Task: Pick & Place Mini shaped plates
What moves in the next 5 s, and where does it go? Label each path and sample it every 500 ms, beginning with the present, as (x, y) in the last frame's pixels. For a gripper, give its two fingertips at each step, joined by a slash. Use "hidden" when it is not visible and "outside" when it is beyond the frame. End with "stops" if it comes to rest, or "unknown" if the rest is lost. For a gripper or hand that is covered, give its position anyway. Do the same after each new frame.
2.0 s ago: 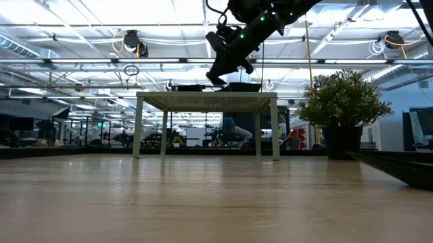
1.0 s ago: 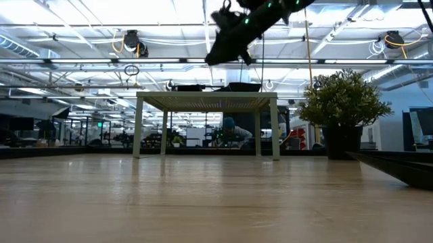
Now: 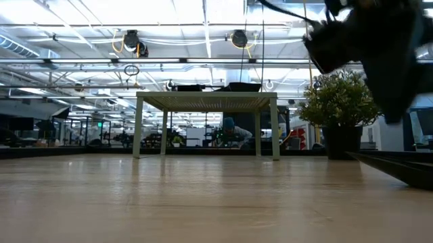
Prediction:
black teardrop-shaped mini plate: (407, 170) (412, 170) (416, 169) (421, 169) (367, 156) (314, 144) (260, 132) (256, 145) (255, 157) (256, 161) (256, 161)
robot's right gripper: (373, 104)/(385, 120) outside outside outside outside (426, 185)/(426, 185) (268, 141)/(268, 141) (256, 157)/(256, 157) (253, 144)/(250, 144) (252, 132)/(261, 139) (277, 150)/(289, 157)

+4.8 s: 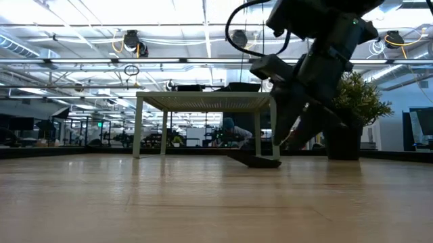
black teardrop-shaped mini plate: (256, 161) (256, 161) (263, 160) (275, 158) (274, 160) (274, 160) (274, 160) (272, 160) (268, 159) (264, 115) (248, 52)
robot's left gripper: outside outside outside outside outside (201, 29)/(191, 22) (254, 93)/(244, 96) (279, 148)/(271, 158) (270, 169)/(267, 174) (272, 130)/(272, 130) (252, 37)/(252, 38)
robot's right gripper: (277, 151)/(289, 157) (275, 166)/(288, 172) (283, 179)/(287, 181) (274, 158)/(274, 158) (261, 111)/(262, 112) (268, 47)/(273, 58) (306, 23)/(307, 34) (320, 44)/(318, 56) (320, 44)/(317, 58) (324, 42)/(319, 55) (325, 43)/(319, 54)

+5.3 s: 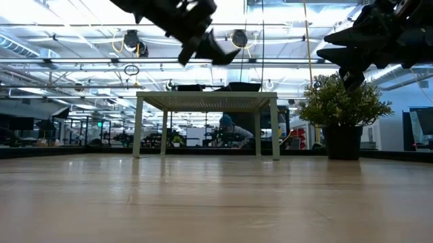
black teardrop-shaped mini plate: (225, 58) (215, 65) (211, 76) (216, 82) (217, 84) (216, 85) (214, 87) stops
robot's left gripper: (231, 57)/(230, 57) (214, 71)/(214, 71) (212, 78)/(212, 78) (219, 87)/(219, 87) (219, 86)/(218, 87) (218, 86)/(217, 88) (211, 72)/(210, 74) (180, 8)/(179, 8) outside outside (94, 2)/outside

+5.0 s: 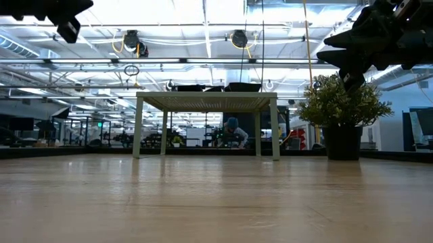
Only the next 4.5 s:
robot's left gripper: (94, 2)/outside outside (95, 5)/outside stops
robot's right gripper: (325, 46)/(319, 57) (325, 46)/(319, 57) (325, 46)/(319, 57) (330, 29)/(324, 41) (342, 2)/(334, 16) (347, 34)/(339, 46) (334, 43)/(330, 50) (332, 38)/(329, 43) stops

